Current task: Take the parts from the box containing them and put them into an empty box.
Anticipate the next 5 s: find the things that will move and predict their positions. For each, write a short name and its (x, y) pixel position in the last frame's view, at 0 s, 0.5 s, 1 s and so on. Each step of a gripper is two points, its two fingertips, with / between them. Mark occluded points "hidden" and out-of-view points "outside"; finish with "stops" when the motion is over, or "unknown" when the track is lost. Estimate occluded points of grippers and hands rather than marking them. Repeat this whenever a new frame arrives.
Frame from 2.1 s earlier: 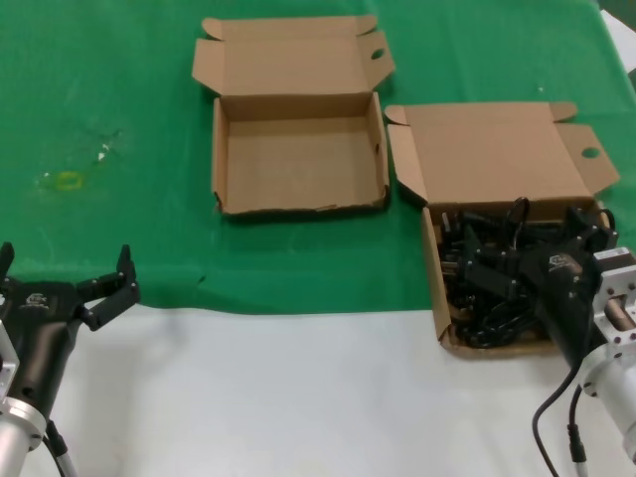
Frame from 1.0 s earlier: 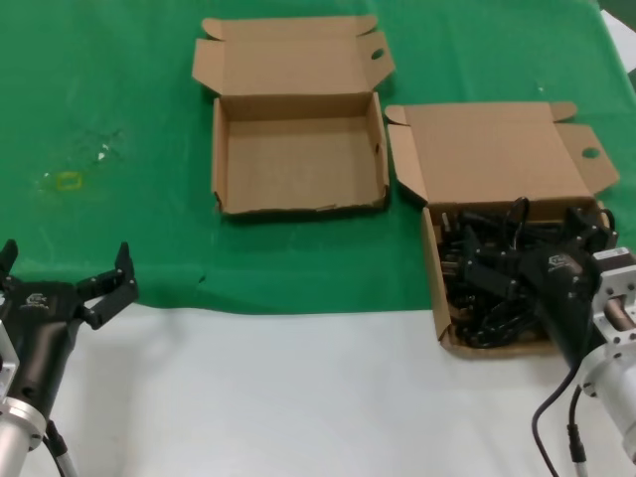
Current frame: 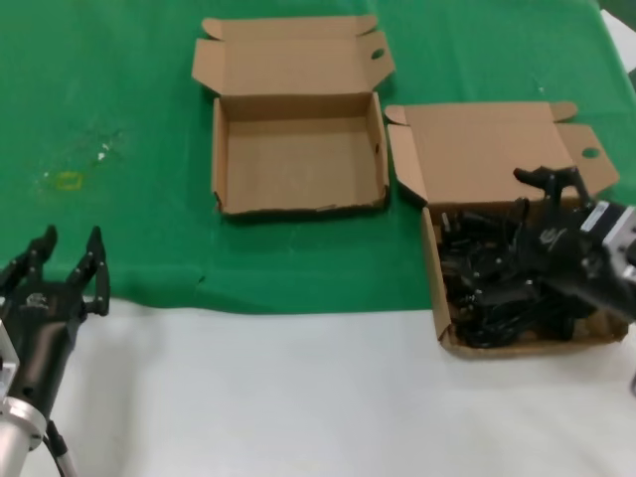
black bundled power cord: (521, 250) (521, 250) (521, 250) (521, 250) (521, 250) (520, 250) (519, 248) (500, 226) (454, 173) (401, 129) (338, 128)
robot's left gripper: (41, 240)/(93, 238) (61, 236)/(76, 236) stops
robot's right gripper: (454, 259)/(517, 177) (518, 300)/(521, 196) (566, 295)/(538, 198) (564, 290)/(534, 197) (553, 284)/(529, 206) (539, 272)/(524, 223) (533, 272)/(526, 251) (534, 241)/(530, 227) (499, 174)/(497, 159) (409, 141)/(407, 126) (339, 142)/(338, 128)

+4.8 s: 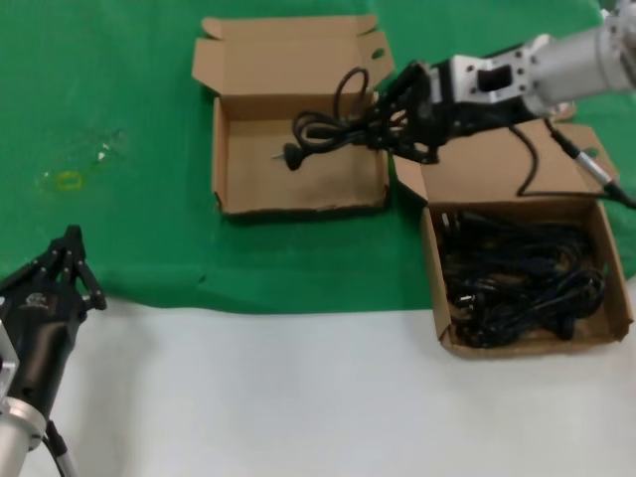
black bundled power cord: (351, 127) (319, 130) (307, 131) (306, 141) (305, 151) (304, 159) stops
robot's left gripper: (65, 236)/(72, 236) (65, 236)/(72, 236) (65, 236)/(72, 236) (65, 236)/(72, 236) (65, 236)/(72, 236) (65, 236)/(72, 236) (62, 236)/(75, 236) (47, 238)/(88, 237) (26, 244)/(105, 242) (8, 251)/(117, 248) (4, 253)/(120, 250)
robot's right gripper: (360, 138)/(358, 124) (324, 144)/(322, 130) (310, 146)/(309, 133) (301, 139)/(301, 125) (303, 144)/(303, 128) (309, 150)/(309, 117) (309, 172)/(313, 106) (303, 204)/(330, 128) (320, 221)/(372, 152) (363, 228)/(434, 176) (427, 232)/(513, 198)

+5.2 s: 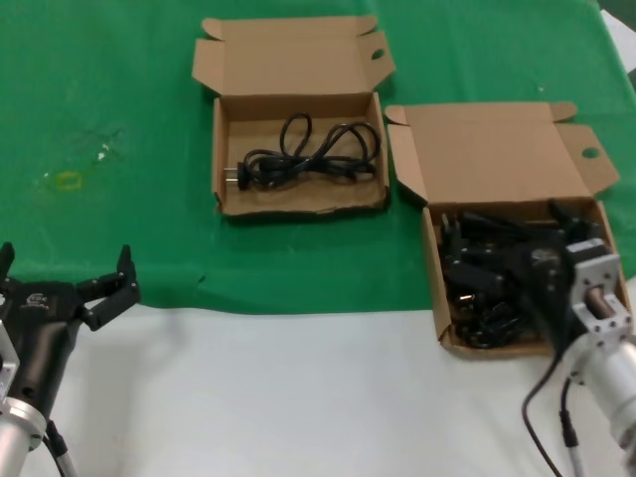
robot's right gripper: (456, 232)/(549, 206) (480, 231)/(577, 211) stops

